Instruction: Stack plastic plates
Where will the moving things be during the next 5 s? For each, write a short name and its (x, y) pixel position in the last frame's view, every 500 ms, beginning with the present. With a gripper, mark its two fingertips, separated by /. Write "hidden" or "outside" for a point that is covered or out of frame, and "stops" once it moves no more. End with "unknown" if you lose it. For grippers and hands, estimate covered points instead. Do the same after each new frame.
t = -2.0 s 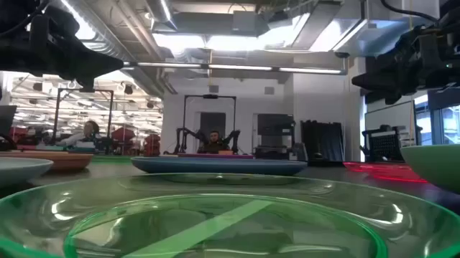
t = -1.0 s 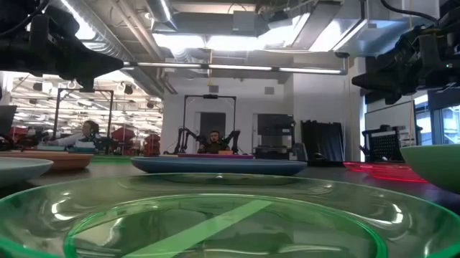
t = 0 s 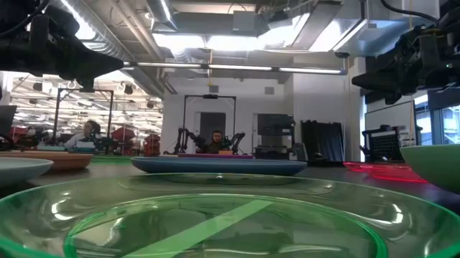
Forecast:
left gripper: (123, 65)/(123, 62) (123, 65)/(123, 62) (121, 48)/(121, 45) (119, 20)/(119, 16) (150, 22)/(150, 19) (184, 7)/(183, 4) (169, 28)/(173, 25) (121, 78)/(128, 75) (72, 121)/(85, 123) (24, 165)/(42, 172) (22, 168)/(32, 175)
right gripper: (352, 82)/(352, 79) (352, 82)/(352, 79) (352, 82)/(352, 79) (356, 49)/(356, 45) (357, 24)/(358, 20) (347, 17)/(349, 13) (334, 21)/(336, 17) (327, 24)/(329, 20) stops

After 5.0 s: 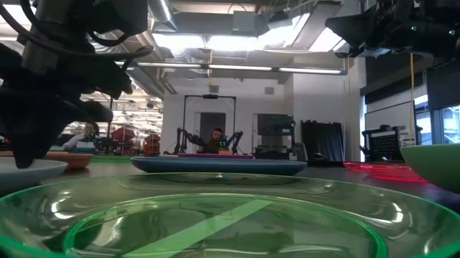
pale grey-green plate: (10, 174) (14, 175) (43, 118) (118, 51) (189, 103) (208, 124) (207, 137) (207, 147) (209, 157) stops
translucent green plate: (226, 226) (226, 226) (226, 226) (223, 226) (216, 228) stops
left gripper: (22, 168)/(32, 175) (6, 163)/(14, 172) (53, 98)/(60, 102) outside (170, 67)/(172, 64) (178, 84)/(180, 82) (178, 108)/(181, 106) (175, 129)/(178, 126) (173, 140)/(179, 137) (186, 110)/(191, 104) (177, 80)/(175, 70)
right gripper: (326, 24)/(327, 20) (326, 24)/(327, 20) (326, 24)/(327, 20) (325, 25)/(327, 20) (325, 26)/(326, 21) (325, 26)/(326, 21) (323, 29)/(325, 25) (323, 29)/(324, 26) (323, 29)/(324, 26) (320, 33)/(321, 29) (306, 35)/(308, 31)

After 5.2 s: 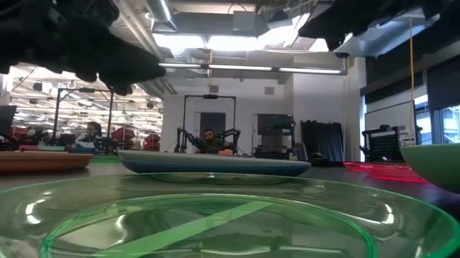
opaque green plate: (449, 168) (449, 168) (450, 168) (451, 167) (453, 167) (388, 147) (287, 98) (217, 127) (221, 146) stops
left gripper: (165, 73)/(160, 62) (165, 63)/(158, 47) (165, 58)/(157, 40) (165, 60)/(158, 43) (165, 62)/(158, 47) (163, 56)/(156, 40) (159, 42)/(152, 24) (152, 16)/(142, 1) (152, 21)/(143, 4) (152, 21)/(143, 4) (152, 36)/(143, 19)
right gripper: (298, 34)/(300, 30) (346, 71)/(339, 59) (384, 105)/(371, 89) (409, 133)/(394, 122) (434, 162)/(417, 155) (393, 129)/(385, 124) (298, 85)/(296, 81) (252, 115)/(249, 111) (256, 146)/(253, 142) (248, 135)/(242, 130) (315, 115)/(309, 87)

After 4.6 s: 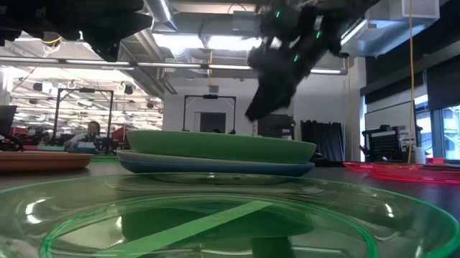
purple plate: hidden hidden hidden hidden hidden hidden hidden (207, 142) (210, 120) (215, 92) (217, 100)
left gripper: (152, 21)/(143, 4) (152, 39)/(143, 23) (166, 42)/(162, 27) (176, 86)/(177, 76) (181, 128)/(187, 124) (173, 152)/(181, 150) (175, 155)/(180, 154) (175, 146)/(179, 144) (180, 116)/(182, 113) (187, 81)/(187, 77) (179, 90)/(180, 85)
right gripper: (251, 121)/(245, 115) (331, 114)/(325, 80) (369, 136)/(362, 132) (326, 128)/(320, 123) (293, 121)/(288, 115) (296, 123)/(292, 118) (297, 125)/(293, 120) stops

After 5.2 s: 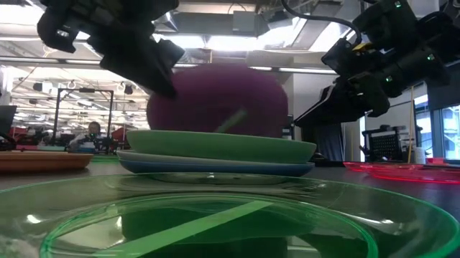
purple plate: (217, 108) (220, 128) (230, 133) (224, 141) hidden hidden hidden hidden hidden hidden hidden
orange plate: (36, 161) (36, 161) (36, 161) (36, 161) (36, 161) (45, 140) (53, 118) (159, 84) (205, 87) (210, 115) hidden
left gripper: (174, 97)/(175, 92) (141, 94)/(148, 70) (37, 120)/(56, 102) (4, 138)/(13, 127) (1, 158)/(11, 151) (22, 141)/(28, 135) (42, 125)/(46, 118) (140, 83)/(143, 77) (180, 84)/(183, 77) (180, 113)/(185, 103) (174, 109)/(180, 102)

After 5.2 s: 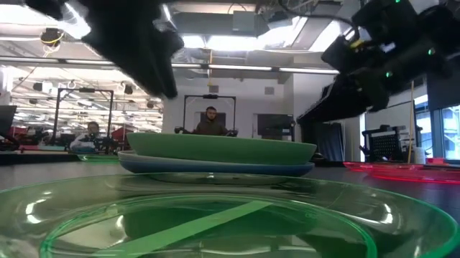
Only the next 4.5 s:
translucent pink plate: (424, 174) (424, 174) (424, 174) (417, 171) (367, 139) (305, 119) (239, 115) hidden hidden hidden
left gripper: (170, 99)/(176, 94) (147, 68)/(149, 62) (144, 72)/(146, 65) (147, 73)/(148, 67) (144, 72)/(146, 66) stops
right gripper: (300, 123)/(296, 119) (353, 118)/(355, 109) (425, 171)/(411, 164) (418, 180)/(409, 174) (380, 142)/(375, 136) (323, 113)/(319, 108) (254, 104)/(250, 99) (237, 116)/(233, 109) (273, 120)/(268, 113) (336, 115)/(331, 109)

